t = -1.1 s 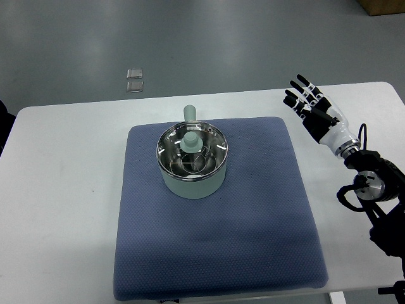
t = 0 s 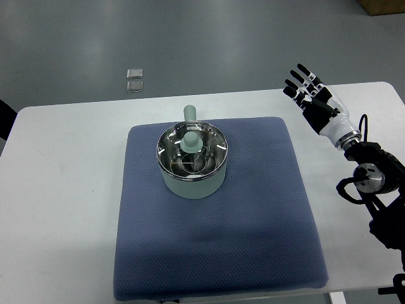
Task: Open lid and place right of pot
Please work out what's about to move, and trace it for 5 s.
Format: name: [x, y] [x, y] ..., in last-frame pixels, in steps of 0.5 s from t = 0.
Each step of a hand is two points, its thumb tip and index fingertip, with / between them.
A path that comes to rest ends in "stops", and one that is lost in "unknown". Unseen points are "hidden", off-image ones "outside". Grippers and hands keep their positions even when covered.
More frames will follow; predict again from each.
white and black robot hand: [285, 91]/[299, 65] [283, 80]/[292, 45] [280, 69]/[285, 25] [232, 73]/[209, 9] [203, 126]/[151, 89] [197, 138]/[153, 118] [194, 146]/[159, 137] [197, 146]/[168, 140] [201, 143]/[176, 139] [199, 141]/[180, 139] [198, 141]/[179, 139]

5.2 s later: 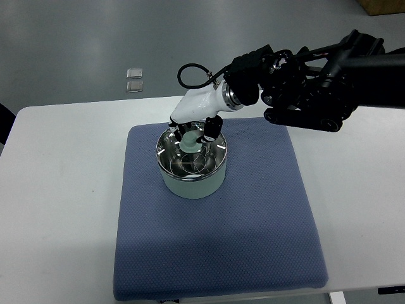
glass lid with green knob: [191, 149] [191, 149] [192, 150] [194, 146] [199, 137] [203, 127] [230, 145] [256, 162] [264, 171] stops
white and black robot hand: [198, 141]/[179, 139] [197, 141]/[179, 140] [198, 143]/[180, 142] [201, 138]/[183, 139] [205, 128]/[188, 129] [210, 119]/[192, 119] [237, 137]/[219, 136] [264, 155]/[247, 153] [277, 164]/[248, 153] [269, 144]/[242, 116] [254, 110]/[244, 67]

